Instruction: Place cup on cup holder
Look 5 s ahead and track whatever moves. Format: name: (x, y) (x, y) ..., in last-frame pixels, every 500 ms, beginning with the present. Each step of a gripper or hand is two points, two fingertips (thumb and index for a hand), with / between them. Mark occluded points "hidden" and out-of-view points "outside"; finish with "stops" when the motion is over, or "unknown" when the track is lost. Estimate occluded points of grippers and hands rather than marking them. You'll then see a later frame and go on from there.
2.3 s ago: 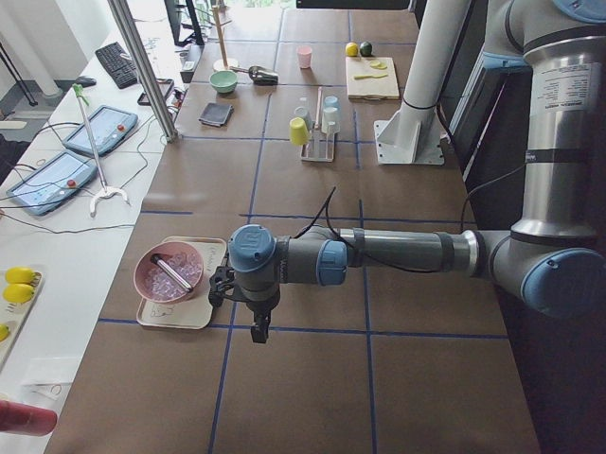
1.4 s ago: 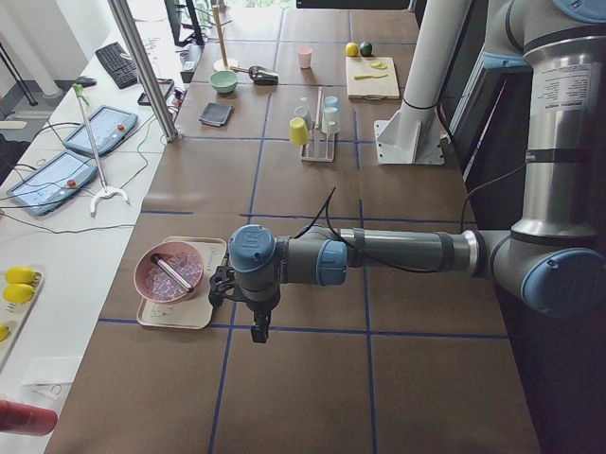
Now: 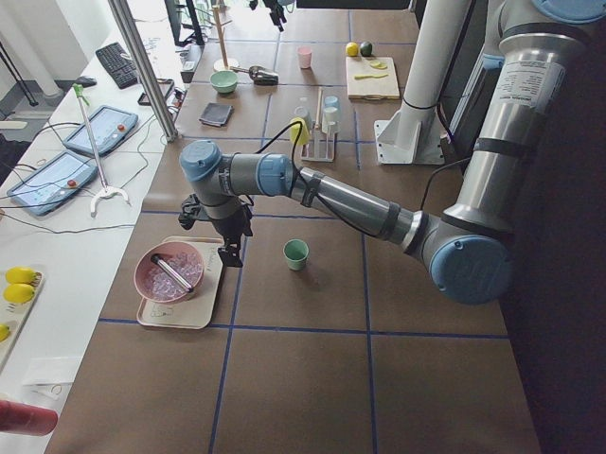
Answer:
pink cup: (304, 57) (304, 57) (304, 57) (304, 57) (304, 57) (304, 57) (304, 57) (305, 57) (302, 54) (294, 46) (285, 39)
robot's left gripper: (239, 268)/(249, 239) (242, 243)/(253, 218) (248, 245)/(259, 222) (249, 255)/(259, 232) (259, 263)/(267, 240) (269, 265)/(277, 242) (279, 267)/(286, 245) (292, 266)/(297, 244) (299, 270)/(303, 248) (301, 270)/(305, 248) (305, 268)/(309, 249)
robot's right gripper: (282, 31)/(285, 23) (283, 41)/(286, 32) (290, 55)/(293, 46) (298, 63)/(300, 54) (303, 65)/(304, 56) (304, 66)/(306, 56) (304, 66)/(305, 57) (305, 66)/(306, 58) (303, 64)/(304, 57) (292, 54)/(293, 47) (282, 48)/(280, 42)

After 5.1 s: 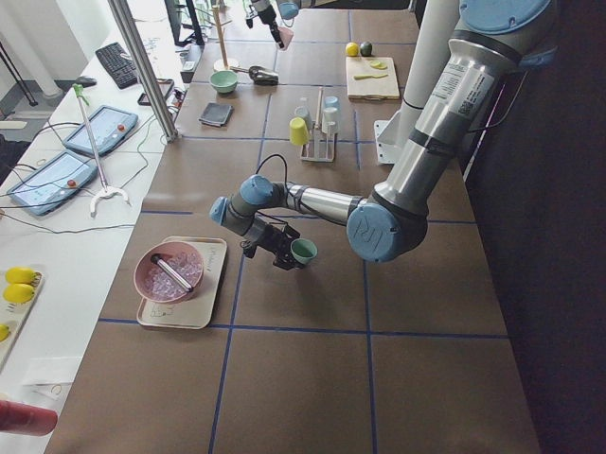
green cup: (302, 252) (300, 238) (279, 213) (254, 186) (252, 170) (257, 151) (275, 120) (293, 88) (315, 89) (332, 94) (340, 98)
pink cup: (284, 38) (281, 35) (275, 37) (269, 39) (263, 40) (260, 42) (269, 48) (278, 54) (281, 58) (282, 65) (286, 73)
robot's left gripper: (306, 266)/(309, 250) (300, 251)/(304, 235) (271, 230)/(279, 215) (244, 197)/(258, 186) (240, 171)/(256, 163) (239, 144)/(257, 139) (255, 110)/(272, 106) (282, 92)/(298, 86) (318, 94)/(334, 87) (333, 98)/(348, 92) (330, 104)/(344, 100)
robot's right gripper: (281, 48)/(279, 42) (281, 46)/(276, 38) (281, 43)/(275, 35) (272, 46)/(265, 40) (266, 48)/(257, 42) (261, 48)/(251, 44) (267, 47)/(256, 46) (278, 54)/(265, 55) (284, 49)/(272, 50) (282, 61)/(270, 60) (290, 77)/(277, 74)

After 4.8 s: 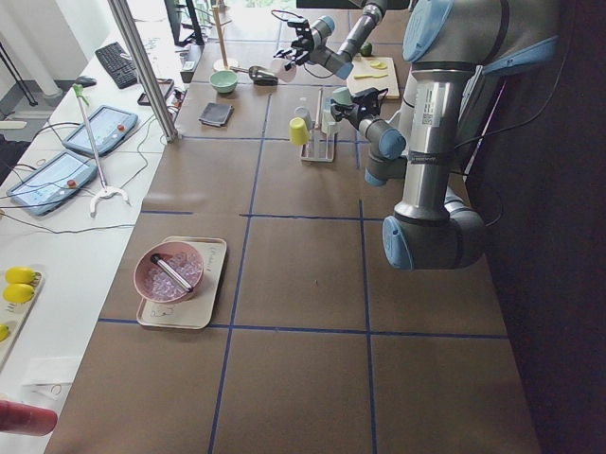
green cup: (342, 97) (337, 99) (331, 101) (328, 106) (327, 113) (328, 122) (328, 132) stops
pink cup: (283, 69) (291, 80) (298, 90) (298, 91) (298, 90) (298, 90) (298, 89) (300, 91) (301, 94) (301, 99) (301, 102)
robot's left gripper: (331, 103)/(346, 98) (328, 105)/(342, 101) (322, 105)/(336, 100) (317, 108)/(331, 104) (317, 114)/(330, 110) (316, 115)/(329, 111) (312, 114)/(332, 108) (312, 108)/(332, 101) (301, 95)/(322, 86) (277, 106)/(297, 98) (250, 129)/(269, 119)
robot's right gripper: (286, 72)/(273, 70) (299, 84)/(286, 82) (302, 93)/(288, 90) (301, 95)/(288, 92) (303, 95)/(289, 93) (307, 97)/(293, 94) (302, 90)/(288, 88) (304, 93)/(291, 90) (307, 94)/(293, 92) (306, 93)/(291, 90) (308, 91)/(289, 87)

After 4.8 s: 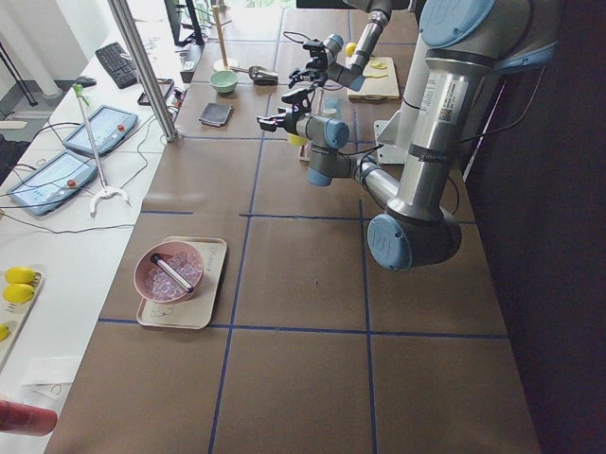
hand on the left: outside outside outside outside outside outside outside (10, 115)/(9, 122) (17, 130)/(15, 140) (21, 137)/(18, 149) (21, 137)/(19, 149)
robot's left gripper: (260, 118)/(279, 110) (239, 149)/(258, 138) (242, 177)/(259, 162) (255, 199)/(272, 183) (266, 245)/(277, 220) (283, 304)/(283, 272) (289, 325)/(286, 292) (286, 328)/(287, 295) (279, 323)/(284, 290) (276, 320)/(282, 287) (281, 328)/(286, 295)
robot's right gripper: (308, 91)/(289, 88) (302, 87)/(284, 83) (275, 76)/(257, 70) (252, 75)/(238, 66) (244, 76)/(235, 63) (258, 77)/(251, 63) (270, 69)/(266, 59) (279, 53)/(279, 44) (289, 38)/(290, 29) (297, 23)/(297, 15) (304, 13)/(304, 5)

